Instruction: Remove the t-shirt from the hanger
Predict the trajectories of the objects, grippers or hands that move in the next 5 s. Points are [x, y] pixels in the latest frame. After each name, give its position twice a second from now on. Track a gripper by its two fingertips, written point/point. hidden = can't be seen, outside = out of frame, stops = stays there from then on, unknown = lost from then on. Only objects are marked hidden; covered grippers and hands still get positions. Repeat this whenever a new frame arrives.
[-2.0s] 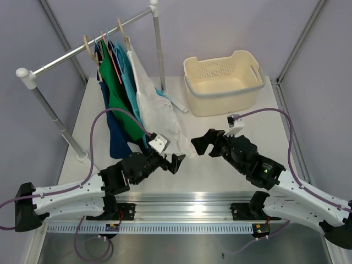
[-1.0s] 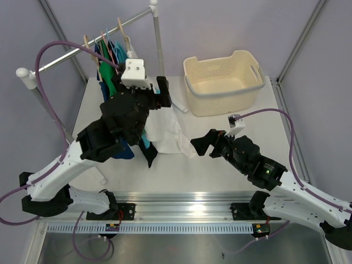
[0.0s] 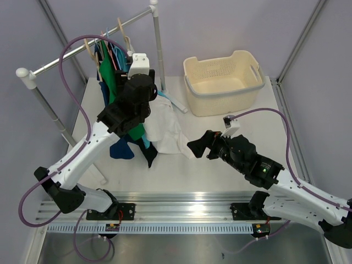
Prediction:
white t-shirt: [159, 113] [160, 112] [160, 104] [162, 110] [167, 124] [175, 136] [179, 142] [179, 143] [180, 142] [192, 147] [208, 150]
beige plastic hanger: [133, 58] [138, 54] [147, 49] [160, 72] [179, 102] [195, 127] [206, 139] [207, 140] [215, 138] [240, 135] [263, 136]
robot's left gripper: [124, 82]/[143, 82] [139, 79]/[140, 79] [144, 72]/[145, 73] [151, 97]/[152, 98] [164, 130]/[165, 131] [176, 155]/[177, 155] [180, 158]/[181, 159] [181, 160]/[181, 161] [181, 156]/[188, 170] [180, 163]/[183, 169] [165, 155]/[165, 155]
robot's right gripper: [189, 143]/[204, 142] [188, 144]/[203, 143] [187, 144]/[202, 143] [187, 145]/[201, 141] [198, 140]/[211, 133] [202, 124]/[215, 118] [206, 122]/[217, 119] [206, 125]/[214, 123] [215, 125]/[223, 123] [244, 118]/[252, 116] [267, 122]/[275, 121]

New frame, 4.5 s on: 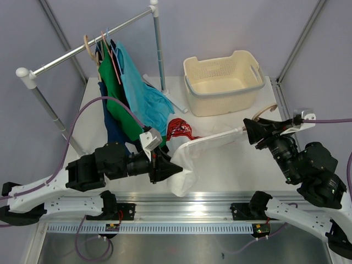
white t-shirt: [193, 147] [209, 150] [226, 153] [233, 155] [238, 155] [235, 159] [227, 166] [220, 173] stops
beige plastic hanger: [242, 135] [265, 136] [288, 137] [295, 135] [292, 128] [272, 128] [237, 136] [205, 144] [204, 144] [200, 141] [180, 126]
robot's left gripper: [181, 165]/[183, 168] [162, 154]/[162, 154] [149, 150]/[149, 150] [149, 149]/[149, 149] [156, 154]/[156, 154] [163, 157]/[169, 159] [159, 147]/[173, 162] [170, 141]/[184, 156] [180, 151]/[185, 156] [183, 155]/[183, 156] [169, 144]/[170, 144]
robot's right gripper: [245, 118]/[253, 116] [269, 122]/[277, 122] [296, 124]/[300, 125] [307, 127]/[310, 128] [304, 119]/[307, 119] [290, 107]/[294, 107] [229, 116]/[232, 115] [206, 126]/[209, 124] [206, 125]/[209, 123] [204, 125]/[207, 123] [195, 129]/[213, 120]

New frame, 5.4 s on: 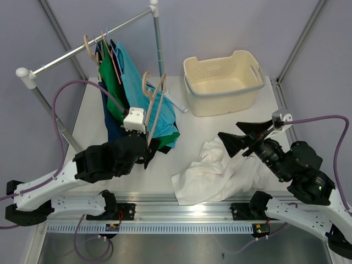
beige plastic hanger: [154, 110] [143, 77] [130, 54] [129, 56] [130, 54] [130, 54] [132, 55] [133, 56] [136, 57] stops
robot's left gripper: [147, 131]/[147, 132] [146, 98]/[147, 98] [136, 77]/[136, 77] [134, 77]/[134, 77] [135, 74]/[136, 74] [136, 72]/[136, 72] [131, 73]/[147, 71] [132, 81]/[156, 81] [161, 119]/[182, 127] [164, 134]/[183, 143] [157, 139]/[175, 147]
robot's right gripper: [219, 132]/[236, 122] [218, 138]/[235, 129] [218, 140]/[234, 130] [219, 142]/[236, 132] [221, 143]/[237, 132] [224, 144]/[239, 133] [224, 145]/[239, 134] [219, 138]/[237, 132] [205, 147]/[223, 148] [209, 163]/[226, 172] [205, 158]/[220, 167]

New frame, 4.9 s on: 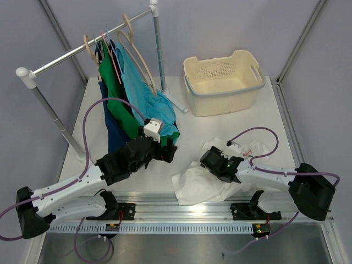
white t-shirt: [220, 173] [210, 154] [208, 148] [210, 148] [210, 146] [216, 114] [225, 67] [214, 58] [219, 68] [219, 80] [219, 89]
robot's right gripper: [206, 162]/[222, 171] [204, 144]/[204, 144] [222, 130]/[223, 131] [222, 144]/[238, 154] [221, 144]/[222, 145] [222, 83]/[222, 83] [236, 8]/[236, 8] outside [230, 23]/[230, 23] [227, 56]/[227, 56] [224, 85]/[227, 86]

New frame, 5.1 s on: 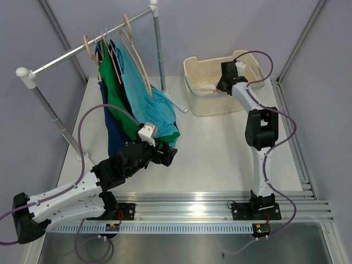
white t-shirt: [219, 91] [229, 99] [237, 116] [238, 116] [238, 116] [237, 116] [237, 111] [237, 98] [231, 95] stops
cream laundry basket: [224, 84] [228, 91] [239, 110] [239, 111] [239, 111] [239, 110] [239, 106] [239, 95] [234, 93] stops
robot's right gripper: [222, 87]/[229, 91] [219, 70]/[235, 79] [226, 72]/[243, 81] [214, 108]/[230, 115] [204, 80]/[220, 86] [195, 85]/[205, 87] [201, 86]/[202, 86] [198, 84]/[200, 84] [193, 83]/[194, 82] [185, 80]/[203, 77] [209, 93]/[229, 95]

